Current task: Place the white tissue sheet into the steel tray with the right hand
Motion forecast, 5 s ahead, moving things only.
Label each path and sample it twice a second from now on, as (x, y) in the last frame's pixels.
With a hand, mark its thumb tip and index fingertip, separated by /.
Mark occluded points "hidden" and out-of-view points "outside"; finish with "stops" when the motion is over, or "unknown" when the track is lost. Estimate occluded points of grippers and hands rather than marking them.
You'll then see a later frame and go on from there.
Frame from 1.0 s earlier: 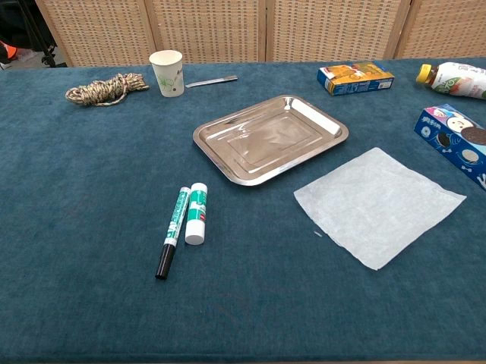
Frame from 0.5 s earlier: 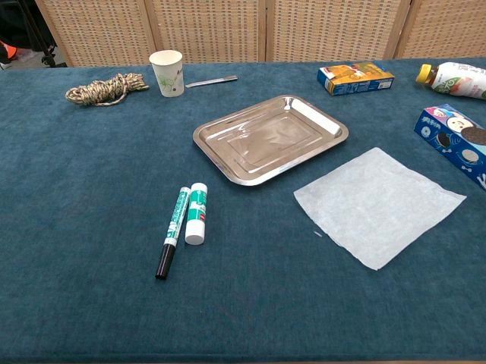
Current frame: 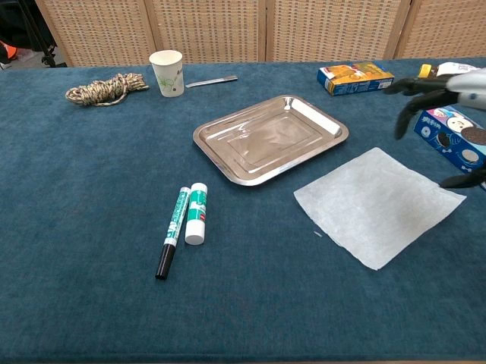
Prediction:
white tissue sheet: (377, 205) (377, 205) (377, 205) (378, 205) (379, 207) (367, 204) (311, 158) (276, 139) (263, 136) (263, 138) (265, 143)
right robot hand: (441, 184)/(398, 137) (340, 181)/(312, 155) (324, 197)/(296, 172) (320, 201)/(296, 181) (319, 197)/(309, 184) (311, 183)/(307, 173) (262, 128)/(257, 119) (229, 116)/(225, 108) (219, 130)/(215, 122) (219, 133)/(212, 124) (205, 132)/(173, 89)

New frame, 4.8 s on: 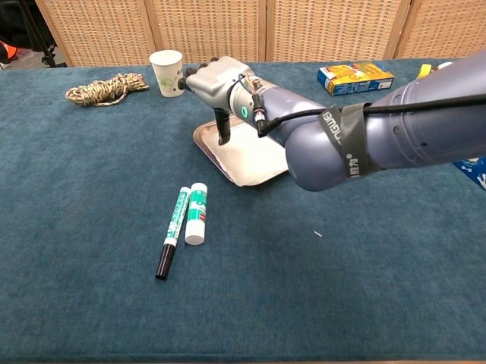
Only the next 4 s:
right robot hand: (221, 143)/(181, 87) (182, 115)/(160, 91) (254, 124)/(221, 108) (272, 148)/(242, 132) (286, 166)/(260, 152) (289, 167)/(265, 153) (287, 165)/(262, 149) (287, 161)/(263, 145) (280, 152)/(255, 135)

